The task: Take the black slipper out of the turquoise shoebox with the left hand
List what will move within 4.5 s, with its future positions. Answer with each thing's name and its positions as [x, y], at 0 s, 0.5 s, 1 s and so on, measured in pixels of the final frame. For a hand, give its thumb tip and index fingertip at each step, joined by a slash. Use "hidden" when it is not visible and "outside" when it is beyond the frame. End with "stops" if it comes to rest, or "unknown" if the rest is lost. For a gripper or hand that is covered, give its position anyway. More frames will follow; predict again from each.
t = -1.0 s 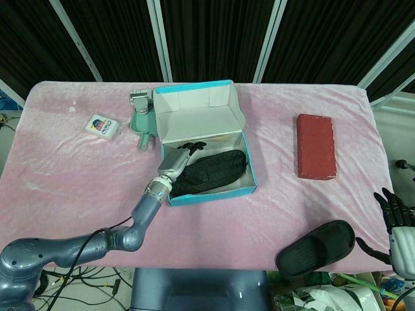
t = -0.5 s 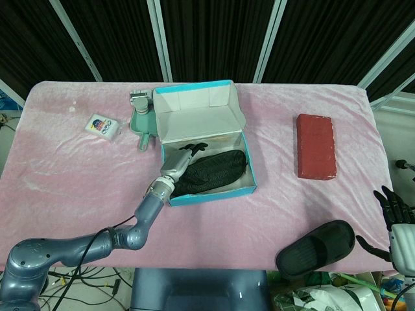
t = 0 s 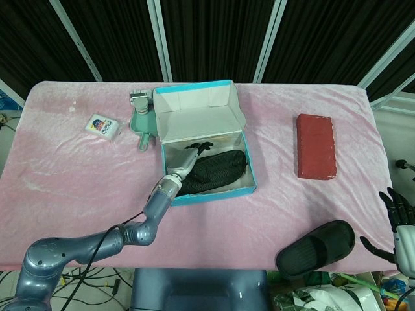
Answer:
black slipper: [209, 173] [209, 173] [201, 166] [197, 163] [185, 169] [182, 159] [169, 156] [97, 173] [67, 188] [79, 181]
turquoise shoebox: [203, 144] [205, 144] [199, 142] [195, 142] [179, 147] stops
left robot hand: [203, 162]/[213, 144] [211, 170]/[221, 154] [201, 167]/[212, 148] [196, 168]/[205, 144] [190, 168]/[195, 150] [191, 160]/[193, 135] [171, 162]/[180, 131] [104, 171]/[113, 146] [86, 179]/[84, 158] [95, 168]/[89, 140]
right robot hand: [361, 237]/[379, 192] [365, 240]/[387, 195] [365, 240]/[388, 195] [365, 241]/[388, 196] [368, 243]/[391, 198] [367, 242]/[391, 197] [365, 239]/[388, 194] [360, 234]/[381, 188] [358, 231]/[378, 187] [360, 232]/[381, 187]

